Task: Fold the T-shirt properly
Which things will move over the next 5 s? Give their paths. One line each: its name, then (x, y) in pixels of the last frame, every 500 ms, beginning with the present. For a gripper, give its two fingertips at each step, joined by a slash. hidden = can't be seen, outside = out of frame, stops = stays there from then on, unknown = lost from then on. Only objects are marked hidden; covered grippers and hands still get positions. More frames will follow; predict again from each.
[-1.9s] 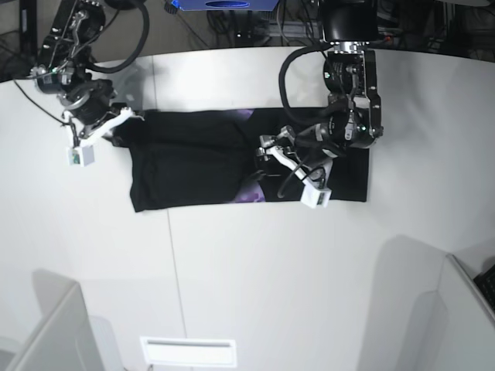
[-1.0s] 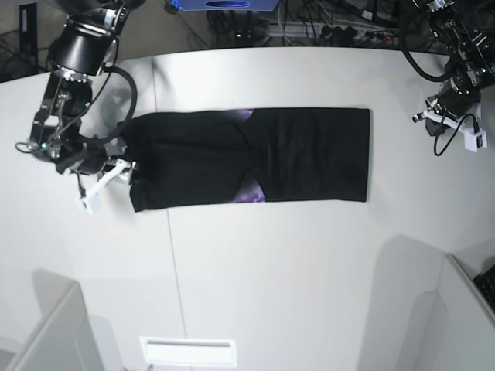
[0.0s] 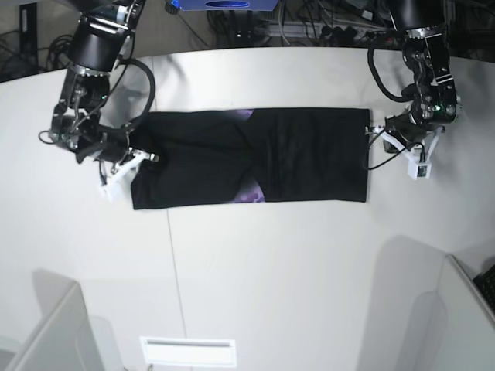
black T-shirt with orange and purple print: (249, 158) (244, 161) (257, 163) (262, 165) (251, 168) (246, 168) (252, 165) (257, 163) stops
robot's left gripper: (383, 151)/(383, 151) (357, 165)/(357, 165) (373, 164)/(373, 164) (363, 167)/(362, 167) (317, 183)/(317, 183) (298, 178)/(297, 177) (312, 157)/(312, 157) (357, 142)/(357, 142) (386, 129)/(385, 129) stops
robot's right gripper: (162, 167)/(156, 164) (154, 173)/(151, 172) (186, 192)/(183, 192) (208, 198)/(204, 198) (205, 200)/(202, 200) (207, 209)/(204, 210) (245, 194)/(242, 195) (260, 189)/(256, 190) (265, 179)/(261, 180) (279, 171)/(258, 176) (310, 158)/(288, 167)

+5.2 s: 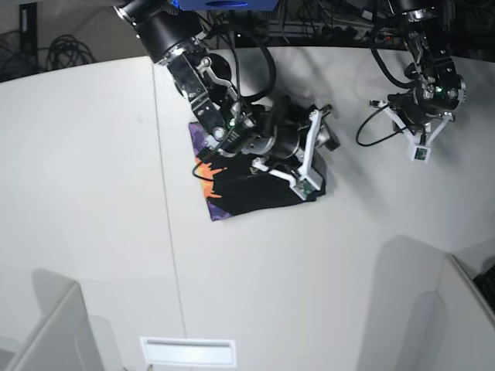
black T-shirt with orange and purple print: (257, 160) (258, 158) (258, 158) (258, 158) (258, 158) (261, 158) (263, 154) (253, 147) (249, 146) (248, 148) (248, 150)
robot's left gripper: (393, 130)/(393, 130) (381, 131)/(381, 131) (344, 151)/(333, 149) (327, 159)/(301, 162) (299, 167)/(275, 172) (295, 164)/(291, 165) (286, 171)/(281, 169) (270, 174)/(266, 169) (266, 175)/(265, 168) (247, 180)/(247, 173) (237, 181)/(237, 175)
robot's right gripper: (335, 152)/(314, 165) (263, 197)/(253, 201) (188, 176)/(188, 176) (173, 160)/(172, 160) (167, 157)/(167, 157) (123, 160)/(123, 159) (93, 147)/(93, 147) (97, 136)/(96, 136) (105, 115)/(105, 115) stops

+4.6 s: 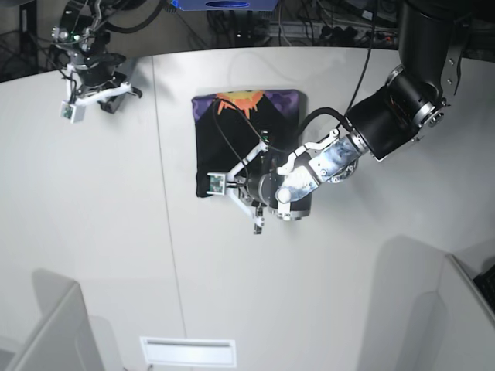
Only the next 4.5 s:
robot's left gripper: (240, 180)/(240, 173) (237, 182)/(237, 175) (235, 205)/(236, 174) (253, 276)/(240, 239) (358, 176)/(358, 176) (349, 60)/(349, 60) outside outside outside outside
robot's right gripper: (109, 116)/(109, 115) (109, 116)/(109, 116) (110, 116)/(110, 116) (114, 114)/(114, 114) (113, 106)/(113, 106) (118, 49)/(118, 49) (127, 9)/(127, 9) outside outside outside

